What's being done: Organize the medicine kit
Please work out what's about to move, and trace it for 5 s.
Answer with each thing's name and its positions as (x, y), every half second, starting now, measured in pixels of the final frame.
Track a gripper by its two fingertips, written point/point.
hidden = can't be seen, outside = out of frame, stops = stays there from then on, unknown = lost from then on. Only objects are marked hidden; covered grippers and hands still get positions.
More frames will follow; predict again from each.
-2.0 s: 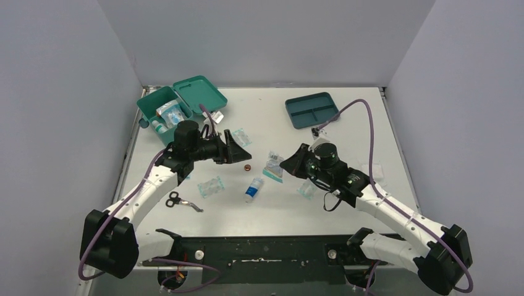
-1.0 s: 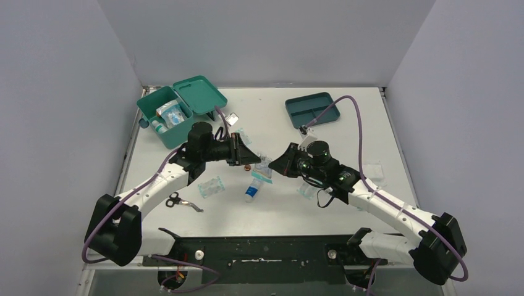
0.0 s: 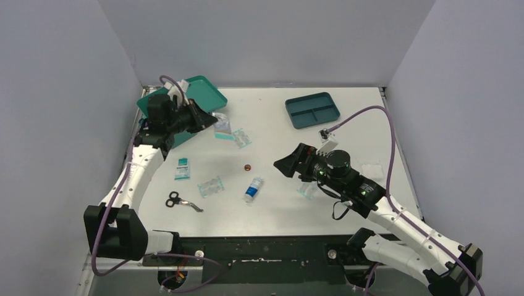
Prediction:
clear zip bag with teal stripe: (223, 127) (182, 113) (166, 113) (162, 119) (159, 124) stops
robot's left gripper: (216, 118)/(216, 118) (172, 106)/(172, 106) (157, 106)/(157, 106) (159, 113)/(159, 113) (151, 107)/(155, 105) (158, 108)/(161, 107) (191, 118)/(200, 116) (210, 148)/(228, 149) (214, 155)/(231, 157) stops
robot's right gripper: (275, 163)/(291, 166) (279, 168)/(297, 169) (279, 167)/(298, 168) (280, 166)/(298, 167) (280, 167)/(299, 168) (282, 167)/(301, 169) (289, 166)/(310, 175) (312, 161)/(332, 176) (346, 156)/(360, 174) (376, 166)/(381, 175) (371, 171)/(375, 178)

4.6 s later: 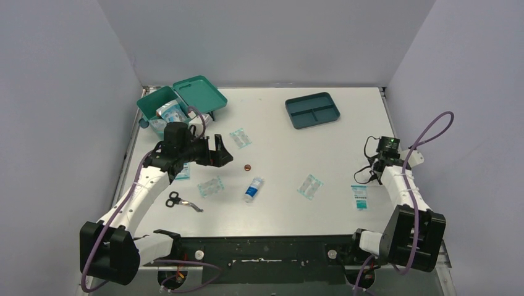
white gauze packet with blue label: (373, 172) (373, 172) (373, 172) (366, 166) (355, 156) (331, 154) (298, 156) (278, 169) (272, 174) (269, 168) (266, 165)
robot's left gripper: (215, 154)/(233, 157) (214, 153)/(232, 157) (214, 153)/(232, 157) (213, 154)/(232, 158) (211, 154)/(230, 158) (219, 154)/(234, 156) (233, 148)/(243, 145) (255, 154)/(263, 152) (253, 159)/(263, 158) (252, 157)/(258, 163) (258, 156)/(261, 167)
robot's right gripper: (376, 166)/(381, 176) (370, 171)/(374, 179) (369, 174)/(372, 179) (370, 177)/(370, 177) (370, 166)/(370, 166) (338, 153)/(338, 153) (305, 157)/(306, 157) (278, 167)/(279, 167) (275, 167)/(275, 167) (275, 163)/(275, 163) (272, 157)/(272, 157)

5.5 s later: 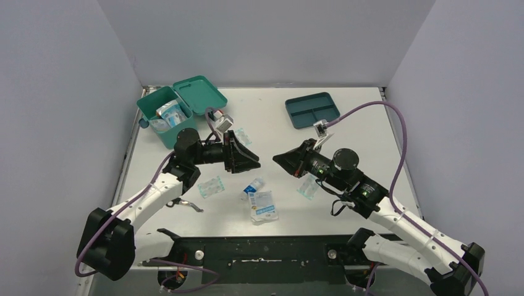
white gauze packet with blue label: (263, 207) (263, 207) (263, 207) (263, 207) (264, 208) (266, 207) (270, 206) (275, 206) (270, 195) (230, 138) (185, 113)
robot's left gripper: (260, 158)/(261, 163) (238, 162)/(247, 164) (237, 193)/(246, 190) (244, 201)/(253, 197) (250, 204)/(258, 200) (258, 204)/(261, 203) (263, 202)/(264, 201) (270, 203)/(270, 203) (269, 193)/(269, 193) (221, 133)/(221, 133) (161, 106)/(161, 106)
robot's right gripper: (274, 156)/(275, 156) (279, 179)/(285, 179) (274, 197)/(280, 198) (272, 202)/(278, 202) (274, 205)/(277, 206) (275, 206)/(278, 207) (276, 205)/(279, 205) (278, 206)/(281, 206) (279, 191)/(291, 193) (284, 185)/(303, 188) (287, 181)/(307, 182)

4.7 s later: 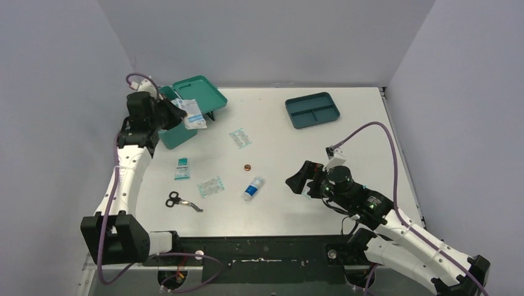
white gauze packet with blue label: (191, 114) (180, 112) (169, 111) (166, 112) (166, 114) (166, 116) (168, 117) (169, 119) (168, 119) hidden (166, 115)
robot's left gripper: (185, 112)/(185, 112) (151, 107)/(151, 107) (159, 109)/(159, 109) (161, 108)/(161, 107) (153, 114)/(159, 107) (155, 107)/(157, 106) (166, 119)/(166, 119) (167, 115)/(169, 114) (169, 106)/(178, 102) (201, 130)/(215, 127) (210, 159)/(228, 159)
robot's right gripper: (286, 181)/(305, 183) (288, 180)/(308, 182) (285, 179)/(306, 180) (284, 179)/(305, 180) (284, 178)/(306, 179) (287, 177)/(308, 179) (286, 176)/(307, 178) (287, 174)/(308, 177) (295, 172)/(318, 180) (325, 167)/(346, 181) (344, 176)/(362, 193)

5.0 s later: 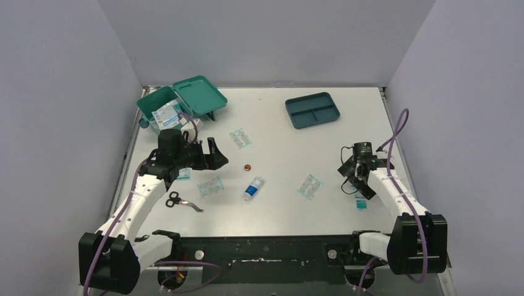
small teal and white sachet: (359, 197) (359, 197) (353, 188) (340, 180) (337, 178) (337, 178) (338, 178) (336, 174) (334, 171) stops
robot's left gripper: (210, 159)/(228, 160) (209, 158)/(227, 160) (207, 158)/(226, 160) (207, 157)/(225, 159) (201, 160)/(221, 161) (202, 162)/(221, 163) (204, 162)/(223, 164) (204, 162)/(223, 164) (204, 162)/(223, 164) (204, 162)/(223, 164) (197, 160)/(217, 159)
robot's right gripper: (344, 176)/(362, 193) (339, 178)/(356, 194) (332, 170)/(347, 185) (318, 154)/(333, 167) (337, 164)/(350, 170) (327, 171)/(348, 176) (326, 177)/(347, 180) (326, 174)/(342, 177) (323, 164)/(340, 170) (324, 173)/(342, 176) (322, 174)/(337, 175)

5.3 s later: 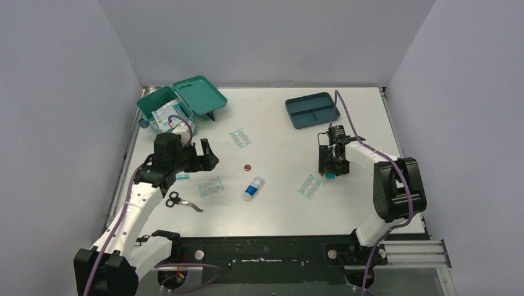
small teal and white sachet: (330, 168) (329, 168) (308, 166) (286, 165) (271, 164) (267, 165) (253, 160) (222, 144) (191, 127) (172, 116) (167, 110)
robot's left gripper: (197, 160)/(218, 159) (203, 160)/(220, 160) (214, 159)/(227, 158) (233, 152)/(241, 150) (256, 159)/(261, 157) (258, 155)/(262, 154) (261, 157)/(261, 157) (248, 140)/(248, 140) (186, 114)/(186, 114) (160, 99)/(160, 99) (161, 99)/(161, 99)
robot's right gripper: (322, 174)/(334, 175) (322, 174)/(332, 174) (318, 172)/(328, 172) (293, 169)/(302, 168) (263, 175)/(271, 174) (259, 177)/(267, 176) (258, 175)/(270, 174) (266, 176)/(286, 174) (278, 179)/(298, 177) stops

